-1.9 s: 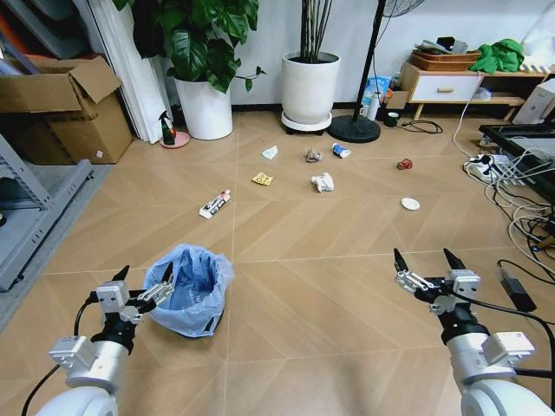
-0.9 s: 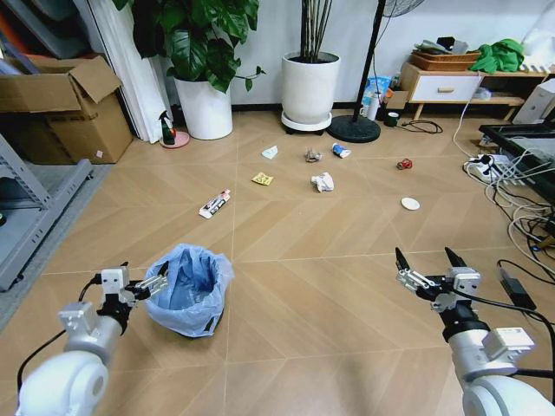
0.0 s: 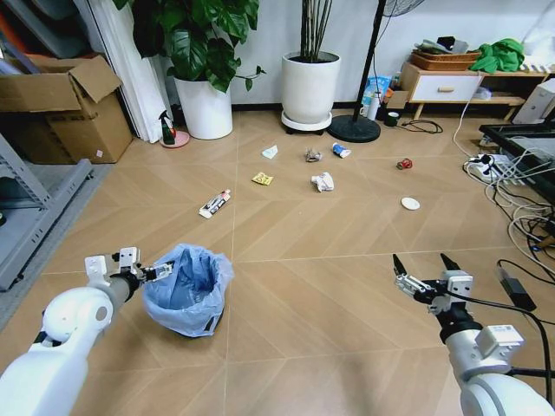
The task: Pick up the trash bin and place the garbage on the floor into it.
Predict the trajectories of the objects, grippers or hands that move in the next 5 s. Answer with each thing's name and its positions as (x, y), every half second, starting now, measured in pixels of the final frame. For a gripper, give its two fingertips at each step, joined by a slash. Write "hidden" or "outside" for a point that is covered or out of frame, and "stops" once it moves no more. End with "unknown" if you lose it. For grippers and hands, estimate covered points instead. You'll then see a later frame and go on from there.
trash bin with blue bag: (188, 290) (188, 290) (188, 290) (188, 290) (189, 288) (183, 281) (181, 273) (185, 272) (189, 273) stops
flattened black and white carton: (215, 204) (215, 204) (215, 204) (215, 204) (215, 204) (215, 204) (215, 204) (215, 204) (214, 209) (214, 224) (229, 241)
yellow wrapper: (262, 179) (262, 179) (262, 179) (262, 179) (262, 179) (262, 179) (262, 179) (262, 179) (262, 183) (265, 195) (280, 208)
crumpled white paper: (323, 182) (323, 182) (323, 182) (323, 182) (323, 182) (323, 182) (323, 182) (323, 182) (324, 186) (330, 198) (350, 212)
robot's left gripper: (143, 267)/(173, 264) (140, 274)/(170, 271) (142, 277)/(170, 274) (153, 277)/(164, 276) (160, 278)/(160, 278) (152, 276)/(152, 276) (140, 264)/(140, 264) (147, 261)/(148, 261) stops
robot's right gripper: (439, 255)/(398, 257) (440, 256)/(399, 258) (441, 257)/(400, 258) (443, 257)/(402, 258) (446, 257)/(404, 258) (452, 251)/(409, 251) (458, 243)/(415, 240) (459, 243)/(416, 241) (456, 244)/(413, 242) stops

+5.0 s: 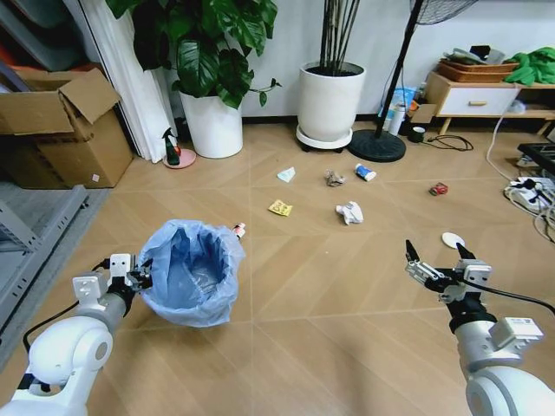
trash bin with blue bag: (191, 273) (192, 273) (192, 274) (192, 273) (192, 273) (192, 275) (195, 274) (198, 276) stops
flattened black and white carton: (229, 241) (249, 259) (279, 288) (300, 326) (312, 351) (312, 357) stops
yellow wrapper: (280, 208) (299, 222) (331, 243) (355, 270) (369, 287) stops
crumpled white paper: (350, 212) (375, 227) (415, 250) (448, 278) (468, 297) stops
robot's left gripper: (151, 262)/(151, 262) (152, 262)/(152, 262) (152, 262)/(152, 262) (152, 263)/(153, 263) (153, 264)/(154, 264) (151, 264)/(151, 264) (156, 262)/(157, 262) (159, 266)/(160, 266) stops
robot's right gripper: (454, 244)/(411, 243) (453, 245)/(410, 243) (451, 246)/(408, 245) (449, 248)/(407, 247) (437, 254)/(397, 253) (376, 290)/(347, 286) (369, 294)/(347, 308) (356, 322)/(339, 343) (338, 319)/(323, 342) (337, 326)/(319, 345) (340, 336)/(317, 347)

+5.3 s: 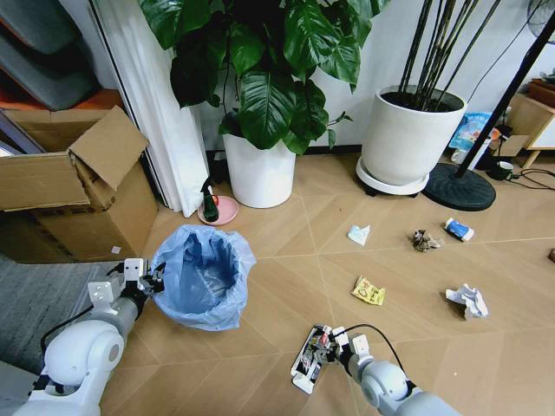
trash bin with blue bag: (203, 277) (204, 277) (204, 278) (205, 278) (208, 282) (216, 289) (226, 288) (227, 285) (225, 283) stops
flattened black and white carton: (312, 358) (313, 360) (326, 338) (340, 317) (329, 265) (274, 210) (232, 225) (231, 254) (235, 293) (231, 299) (232, 299)
robot's left gripper: (164, 266)/(164, 266) (165, 265)/(165, 265) (164, 263)/(165, 263) (166, 265)/(166, 265) (170, 269)/(170, 269) (180, 274)/(180, 274) (193, 272)/(193, 272) (195, 267)/(195, 267) (194, 266)/(194, 266) (187, 267)/(187, 267) (189, 266)/(189, 266)
robot's right gripper: (335, 336)/(311, 345) (327, 335)/(310, 341) (321, 337)/(317, 338) (329, 308)/(329, 308) (313, 226)/(313, 226) (252, 164)/(252, 164) (217, 193)/(217, 193) (214, 206)/(207, 210) (224, 202)/(200, 213) (280, 192)/(251, 200) (366, 239)/(341, 242)

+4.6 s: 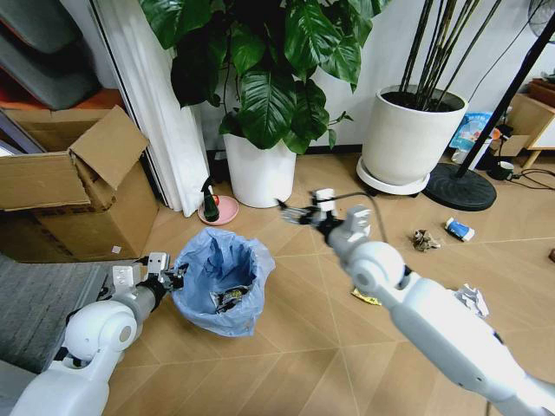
yellow wrapper: (369, 291) (369, 291) (369, 291) (369, 291) (369, 289) (368, 289) (368, 290) (366, 281) (337, 245) (286, 200) (233, 205)
robot's right gripper: (298, 191)/(270, 198) (372, 247)/(347, 249) (377, 280)/(354, 279) (371, 289)/(348, 286) (374, 292)/(351, 288) (369, 293)/(356, 290) (365, 296)/(364, 296) (365, 285)/(365, 285) (344, 253)/(344, 253) (284, 204)/(284, 204) (225, 215)/(224, 215)

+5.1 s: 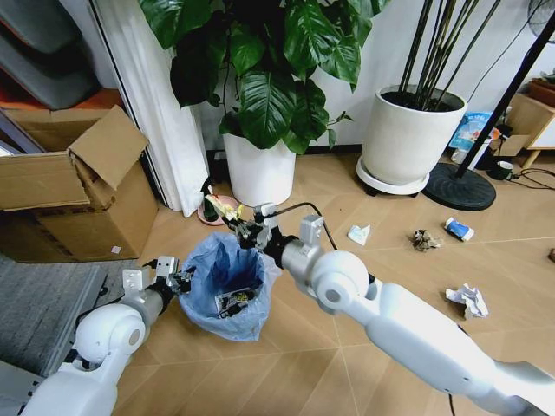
yellow wrapper: (224, 208) (222, 244) (218, 292) (218, 302) (219, 303) (220, 304) stops
crumpled white paper: (468, 301) (468, 301) (468, 301) (468, 301) (468, 301) hidden (434, 303) (407, 305) (368, 306) (352, 311) (349, 326)
robot's right gripper: (226, 221)/(225, 222) (225, 256)/(225, 256) (235, 262)/(222, 267) (272, 227)/(245, 233) (363, 217)/(333, 224) (398, 227)/(365, 232) (395, 229)/(362, 233) (392, 232)/(360, 236) (389, 236)/(357, 240) (386, 237)/(355, 241) (387, 240)/(355, 244)

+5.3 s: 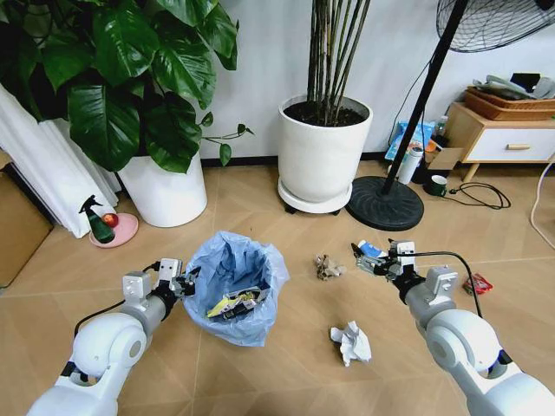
crumpled white paper: (352, 343) (355, 353) (355, 353) (355, 353) (355, 353) (353, 351) (351, 348) (356, 333) (337, 304) (298, 271) (259, 237)
robot's right gripper: (387, 240)/(355, 245) (395, 250)/(364, 258) (393, 291)/(369, 308) (388, 333)/(370, 355) (374, 339)/(356, 359) (364, 337)/(346, 355) (353, 340)/(343, 350) (352, 339)/(351, 339) (366, 283)/(366, 283) (325, 203)/(325, 203) (248, 226)/(248, 226)

